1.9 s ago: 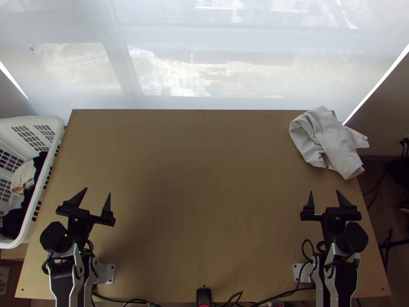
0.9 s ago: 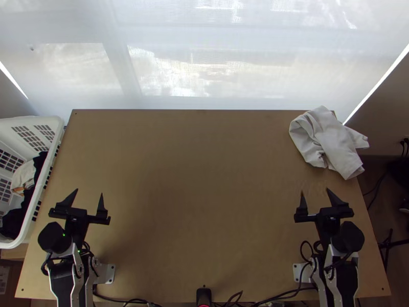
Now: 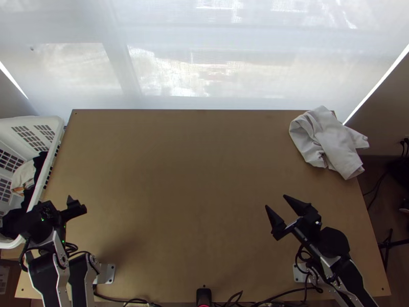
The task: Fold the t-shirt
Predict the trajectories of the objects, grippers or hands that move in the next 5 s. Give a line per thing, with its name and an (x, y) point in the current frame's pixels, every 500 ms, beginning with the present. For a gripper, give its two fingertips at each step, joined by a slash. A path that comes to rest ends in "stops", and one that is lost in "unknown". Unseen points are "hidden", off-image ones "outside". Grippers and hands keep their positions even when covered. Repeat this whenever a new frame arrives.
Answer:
black t-shirt: (23, 203) (23, 203) (23, 203) (23, 203) (23, 203) (23, 203) (23, 203) (23, 203) (23, 203) (23, 200) (22, 175)
robot's left gripper: (48, 204)/(74, 196) (42, 209)/(64, 193) (27, 187)/(49, 169) outside outside outside/(17, 162) (21, 181)/(37, 170) (32, 188)/(47, 177) (38, 188)/(49, 179) (42, 180)/(42, 180) (18, 154)/(18, 154)
robot's right gripper: (265, 205)/(285, 194) (270, 198)/(291, 188) (286, 179)/(313, 172) (278, 163)/(305, 159) (284, 148)/(313, 143) (285, 159)/(313, 151) (292, 165)/(321, 158) (294, 169)/(322, 162) (294, 171)/(322, 164) (295, 171)/(323, 164) (296, 168)/(325, 162)

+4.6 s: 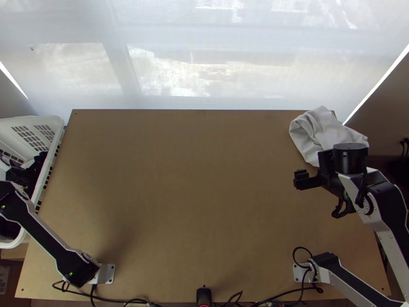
black t-shirt: (23, 198) (22, 169) (15, 119) (90, 134) (164, 149) (208, 166) (202, 178) (202, 178) (202, 178) (202, 177) (205, 173)
robot's left gripper: (39, 177)/(39, 177) (11, 146)/(11, 146) outside (75, 74)/(75, 74) (179, 111)/(179, 111) (207, 147)/(207, 147) (183, 146)/(199, 160) (154, 155)/(172, 167) (143, 158)/(161, 167) (143, 157)/(161, 166) (148, 152)/(166, 161)
robot's right gripper: (295, 170)/(323, 164) (297, 168)/(326, 162) (304, 168)/(335, 160) (313, 180)/(345, 172) (319, 185)/(352, 178) (324, 184)/(357, 180) (313, 180)/(344, 173) (272, 166)/(298, 152) (237, 169)/(257, 153) (223, 172)/(231, 164) (221, 163)/(221, 163)

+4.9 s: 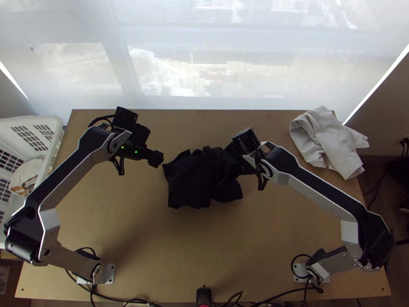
black t-shirt: (202, 177) (217, 157) (232, 138) (247, 139) (233, 166) (234, 178) (235, 190) (236, 196) stops
robot's left gripper: (146, 154)/(164, 162) (155, 149)/(172, 157) (157, 145)/(174, 154) (170, 151)/(187, 161) (180, 127)/(197, 134) (180, 117)/(196, 122) (177, 124)/(194, 129) (189, 135)/(205, 141) (204, 155)/(219, 162) (219, 171)/(233, 182) (228, 183)/(229, 183)
robot's right gripper: (221, 167)/(221, 167) (233, 132)/(233, 132) (255, 76)/(255, 76) (270, 75)/(270, 75) (258, 108)/(258, 108) (249, 133)/(249, 133) (285, 145)/(285, 145) (297, 191)/(298, 191) (297, 183)/(321, 167) (304, 157)/(333, 145) (304, 153)/(334, 143)

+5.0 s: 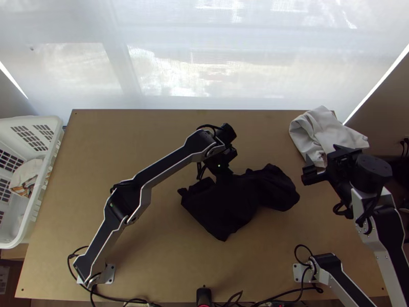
black t-shirt: (236, 198) (226, 188) (191, 147) (168, 141) (158, 146) (152, 150) (152, 151) (152, 151) (159, 146) (168, 138) (175, 140)
robot's left gripper: (228, 183)/(229, 183) (212, 151)/(212, 151) (157, 100)/(157, 100) (131, 96)/(131, 96) (100, 108)/(100, 108) (92, 124)/(92, 124) (94, 130)/(94, 130) (93, 131)/(93, 131) (89, 116)/(89, 116) (93, 100)/(93, 100) (84, 114)/(84, 114)
robot's right gripper: (304, 153)/(334, 143) (295, 143)/(324, 132) (281, 141)/(310, 128) (263, 155)/(287, 139) (234, 159)/(253, 142) (204, 157)/(220, 141) (187, 159)/(202, 144) (191, 154)/(191, 154) (214, 127)/(214, 127) (249, 108)/(249, 108) (293, 93)/(294, 92)

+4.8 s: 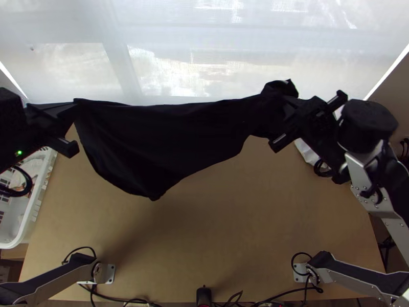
black t-shirt: (173, 134) (179, 149) (185, 164) (189, 174) (189, 175) (189, 175) (189, 175) (189, 175) (189, 173) (191, 168) (191, 163)
robot's left gripper: (85, 105)/(85, 105) (111, 133)/(111, 133) (135, 136)/(135, 136) (132, 137)/(132, 137) (133, 144)/(150, 150) (159, 185)/(171, 201) (171, 203)/(178, 223) (178, 212)/(183, 230) (182, 215)/(182, 215) (179, 196)/(179, 196) (165, 174)/(165, 174)
robot's right gripper: (278, 94)/(279, 94) (284, 107)/(284, 106) (252, 128)/(252, 128) (252, 132)/(252, 132) (248, 138)/(268, 124) (254, 137)/(276, 125) (257, 138)/(280, 126) (259, 138)/(283, 126) (262, 140)/(286, 128) (258, 156)/(279, 143) (249, 180)/(266, 164)

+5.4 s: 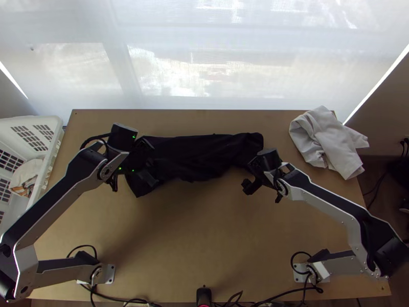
black t-shirt: (190, 159) (190, 159) (190, 155) (196, 143) (205, 141) (208, 149) (209, 163) (210, 174) (206, 172) (203, 167) (202, 163)
robot's left gripper: (154, 164)/(154, 164) (146, 160)/(146, 160) (137, 148)/(137, 148) (121, 123)/(121, 123) (92, 102)/(92, 102) (53, 103)/(53, 103) (54, 135)/(54, 135) (104, 141)/(104, 141) (130, 125)/(130, 125) (136, 115)/(136, 115) (141, 113)/(141, 113)
robot's right gripper: (243, 179)/(259, 164) (244, 167)/(250, 161) (256, 147)/(257, 147) (285, 114)/(285, 114) (331, 96)/(332, 96) (385, 94)/(387, 94) (384, 113)/(385, 112) (330, 128)/(331, 127) (296, 121)/(296, 121) (280, 108)/(281, 107) (268, 108)/(269, 107)

